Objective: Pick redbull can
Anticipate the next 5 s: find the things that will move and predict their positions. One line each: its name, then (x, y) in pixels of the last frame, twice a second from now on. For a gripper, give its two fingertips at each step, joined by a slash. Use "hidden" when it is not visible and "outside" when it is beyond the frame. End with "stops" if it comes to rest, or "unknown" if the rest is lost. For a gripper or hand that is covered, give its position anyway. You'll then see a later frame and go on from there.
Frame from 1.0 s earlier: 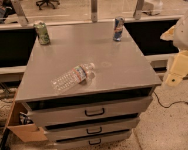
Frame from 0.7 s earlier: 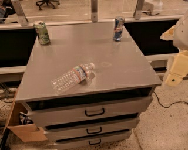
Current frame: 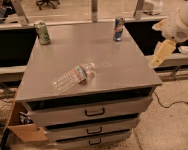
Red Bull can: (118, 29) (118, 29) (118, 29) (118, 29) (118, 29) (118, 29) (118, 29) (118, 29) (118, 28) (118, 25) (119, 17)
robot gripper: (151, 67)/(152, 28) (142, 55)/(147, 19) (139, 50)/(145, 15) (134, 50)/(142, 18) (125, 50)/(137, 22) (120, 45)/(133, 22) (115, 41)/(129, 21) (111, 37)/(124, 21) (108, 32)/(116, 23) (109, 27)/(114, 21) (110, 19)/(115, 13)

